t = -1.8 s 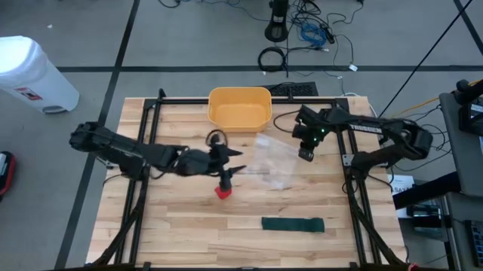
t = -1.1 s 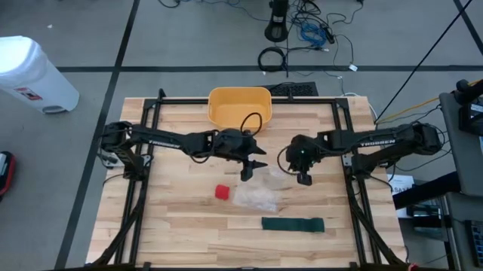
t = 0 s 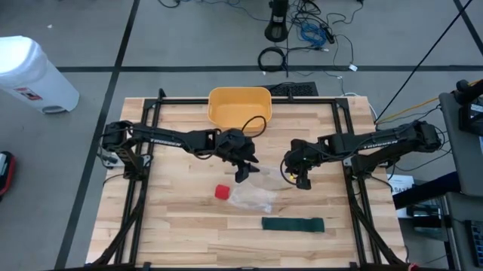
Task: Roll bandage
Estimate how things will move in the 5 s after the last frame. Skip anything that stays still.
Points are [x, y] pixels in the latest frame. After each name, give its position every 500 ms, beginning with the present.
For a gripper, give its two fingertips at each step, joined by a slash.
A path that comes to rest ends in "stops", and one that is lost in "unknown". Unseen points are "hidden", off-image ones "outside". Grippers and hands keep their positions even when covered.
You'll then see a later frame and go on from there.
clear plastic bag: [258, 188] [259, 189] [260, 192] [261, 194] [260, 194] [259, 195] [258, 195] [257, 196] [257, 196] [254, 197] [253, 198]
robot's left gripper: [258, 162]/[258, 171] [259, 167]/[259, 168] [262, 181]/[262, 181] [255, 185]/[255, 185] [255, 185]/[255, 185] [254, 186]/[254, 186] [253, 186]/[253, 186] [252, 186]/[252, 186] [252, 186]/[252, 186] [251, 186]/[251, 187] [254, 189]/[254, 195]
robot's right gripper: [285, 172]/[285, 172] [285, 171]/[285, 171] [291, 180]/[289, 172] [290, 190]/[288, 180] [285, 200]/[282, 190] [281, 197]/[279, 186] [280, 195]/[279, 188] [280, 196]/[279, 188] [280, 195]/[279, 189] stops

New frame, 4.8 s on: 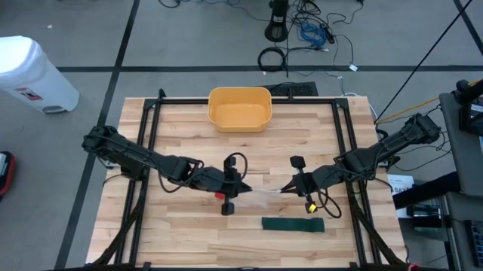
robot's left gripper: [252, 188]/[252, 189] [261, 182]/[261, 195] [274, 179]/[274, 192] [277, 181]/[277, 194] [281, 185]/[281, 198] [278, 181]/[279, 193] stops

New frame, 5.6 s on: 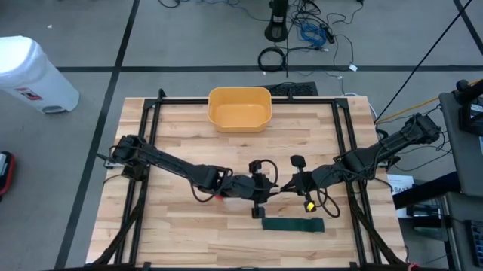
clear plastic bag: [251, 199] [251, 199] [251, 199] [251, 199] [252, 199] [253, 199] [256, 201] [259, 204] [261, 205] stops
robot's left gripper: [278, 186]/[279, 192] [278, 185]/[279, 192] [278, 186]/[279, 191] [278, 189]/[279, 191] [278, 189]/[278, 191] [276, 188]/[277, 191] [271, 188]/[272, 191] [266, 189]/[266, 191] [259, 192]/[259, 194] [254, 193]/[254, 196] [244, 197]/[245, 199]

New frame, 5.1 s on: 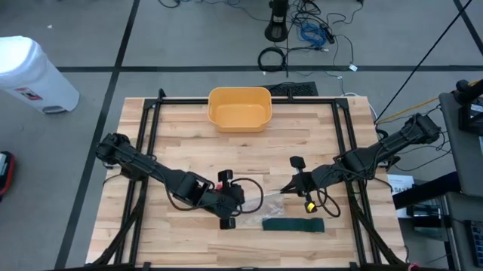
robot's left gripper: [244, 199]/[244, 201] [233, 200]/[233, 202] [232, 202]/[232, 204] [238, 185]/[241, 197] [249, 183]/[252, 195] [247, 184]/[250, 196] [247, 185]/[250, 197] [249, 183]/[252, 194] [252, 189]/[254, 200] stops

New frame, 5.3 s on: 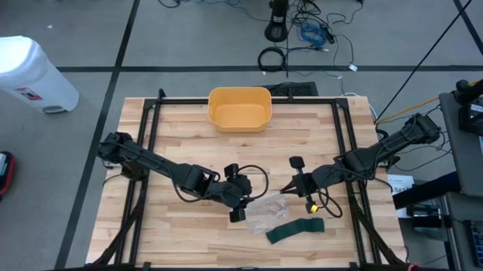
clear plastic bag: [266, 213] [266, 213] [266, 213] [266, 213] [266, 212] [266, 212] [266, 211] [257, 200] [245, 184] stops
robot's left gripper: [252, 187]/[253, 199] [252, 186]/[253, 198] [252, 187]/[254, 199] [253, 188]/[254, 200] [252, 184]/[254, 196] [253, 186]/[255, 198] [253, 186]/[254, 194] [254, 186]/[254, 187] [248, 167]/[248, 168] [247, 171]/[247, 171] [246, 172]/[246, 172]
robot's right gripper: [280, 193]/[280, 193] [280, 193]/[280, 193] [280, 193]/[280, 193] [280, 193]/[280, 193] [280, 193]/[280, 193] [280, 193]/[280, 193] [280, 193]/[280, 193] [278, 183]/[278, 180] [272, 177]/[272, 165] [251, 181]/[252, 172] [251, 184]/[251, 175]

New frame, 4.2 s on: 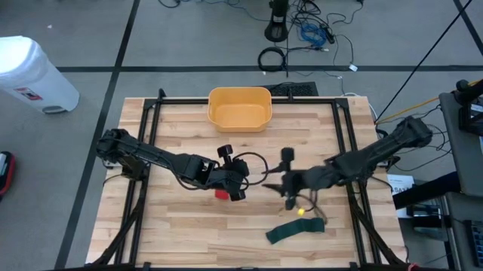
robot's left gripper: [247, 167]/[247, 168] [247, 173]/[247, 173] [246, 169]/[246, 169] [244, 165]/[244, 165] [244, 167]/[244, 167] [245, 167]/[245, 168] [245, 171]/[245, 171] [245, 171]/[245, 171] [250, 177]/[250, 177] [245, 166]/[245, 166] [243, 158]/[243, 158]
robot's right gripper: [261, 185]/[261, 175] [250, 180]/[250, 171] [254, 184]/[254, 175] [253, 185]/[253, 176] [251, 178]/[250, 169] [251, 178]/[250, 169] [249, 173]/[248, 166] [256, 173]/[253, 166] [253, 170]/[252, 167] [254, 176]/[254, 176] [257, 195]/[257, 195]

